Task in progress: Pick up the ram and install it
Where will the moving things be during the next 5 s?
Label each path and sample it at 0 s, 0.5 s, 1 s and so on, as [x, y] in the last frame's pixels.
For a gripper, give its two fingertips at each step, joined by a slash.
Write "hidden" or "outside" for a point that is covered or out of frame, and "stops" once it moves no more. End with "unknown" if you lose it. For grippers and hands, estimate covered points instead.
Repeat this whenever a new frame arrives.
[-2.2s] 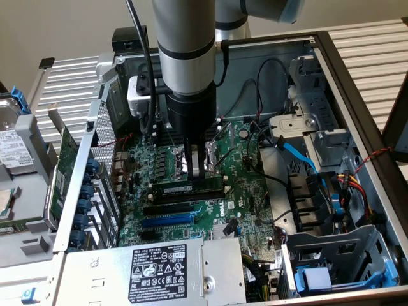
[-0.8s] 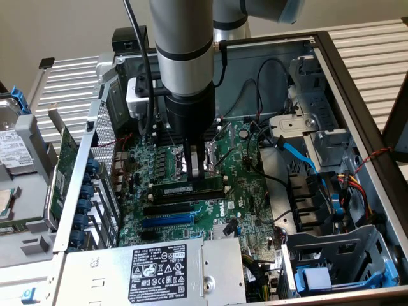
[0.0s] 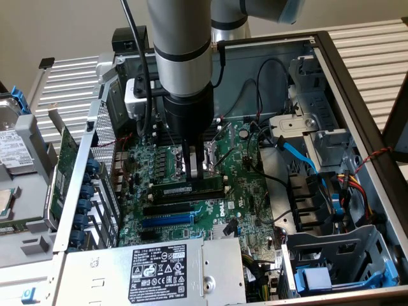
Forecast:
black robot gripper: [196, 186]/[196, 183] [196, 187]/[196, 184] [196, 188]/[196, 184] [196, 189]/[196, 184] [194, 188]/[194, 182] [193, 186]/[193, 179] [191, 183]/[191, 176] [190, 183]/[190, 176] stops

